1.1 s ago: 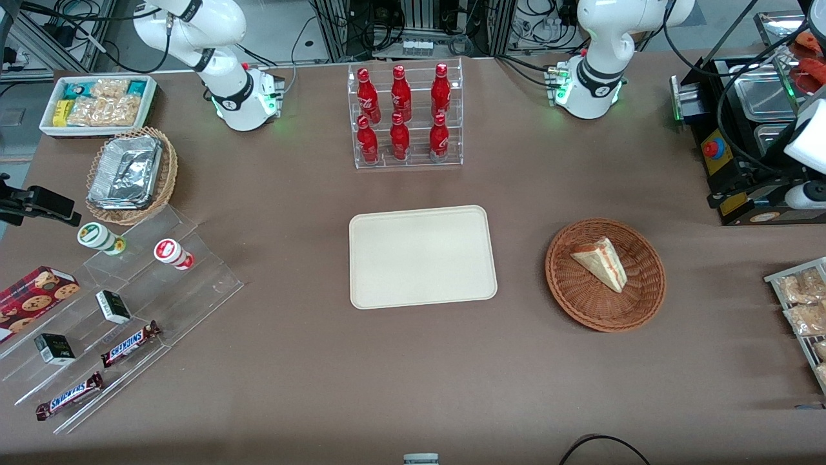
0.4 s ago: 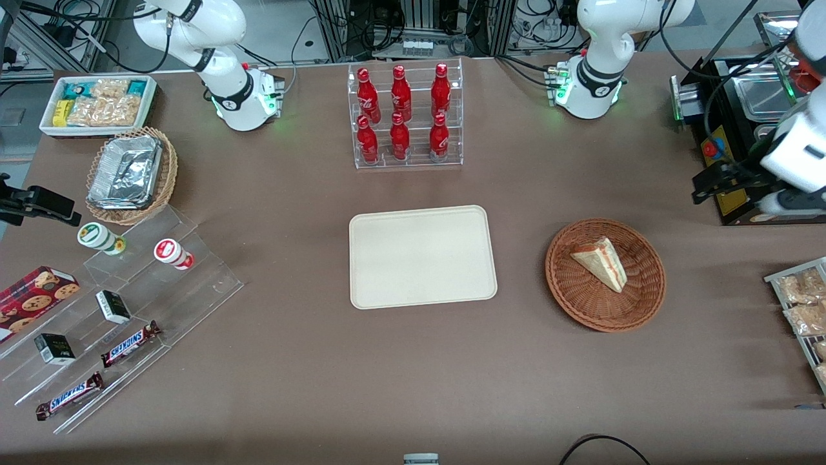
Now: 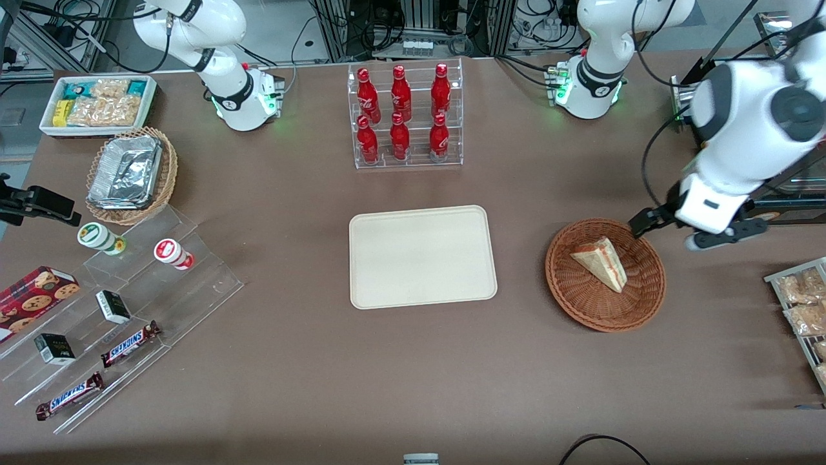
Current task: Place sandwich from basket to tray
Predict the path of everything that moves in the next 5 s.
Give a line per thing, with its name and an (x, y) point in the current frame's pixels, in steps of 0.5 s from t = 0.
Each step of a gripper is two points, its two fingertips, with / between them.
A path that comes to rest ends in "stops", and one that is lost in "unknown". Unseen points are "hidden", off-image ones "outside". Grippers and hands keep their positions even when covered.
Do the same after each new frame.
wedge sandwich: (600, 264) (600, 264) (602, 266) (605, 270) (604, 271) (566, 271) (497, 277) (456, 274) (424, 271) (420, 262) (417, 256)
gripper: (637, 234)/(677, 224) (618, 250)/(644, 229) (599, 260)/(622, 239) (590, 263)/(607, 247) (606, 264)/(614, 256) (557, 253)/(564, 249) (473, 256)/(481, 255) (435, 258)/(443, 257) (418, 252)/(425, 252) (414, 245)/(421, 245) (404, 240)/(435, 237)

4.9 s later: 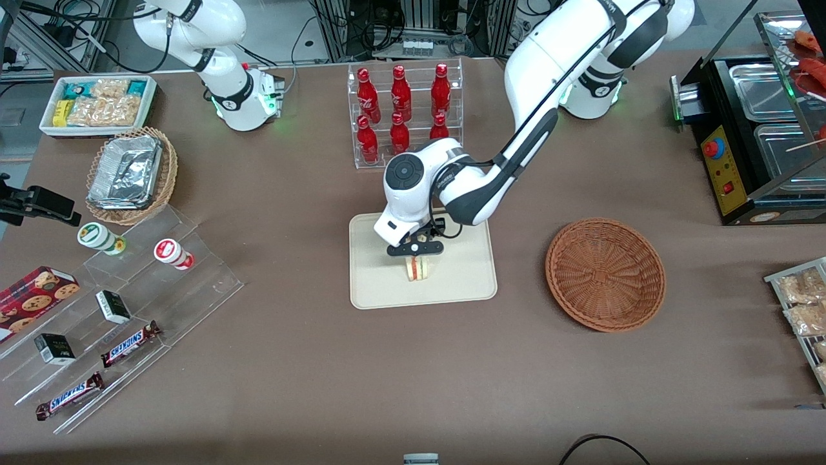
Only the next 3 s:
gripper: (406, 241)/(429, 239) (418, 235)/(457, 228) (493, 230)/(536, 211) (554, 221)/(599, 199) (650, 190)/(702, 181) (695, 171)/(748, 168) (689, 174)/(745, 172)

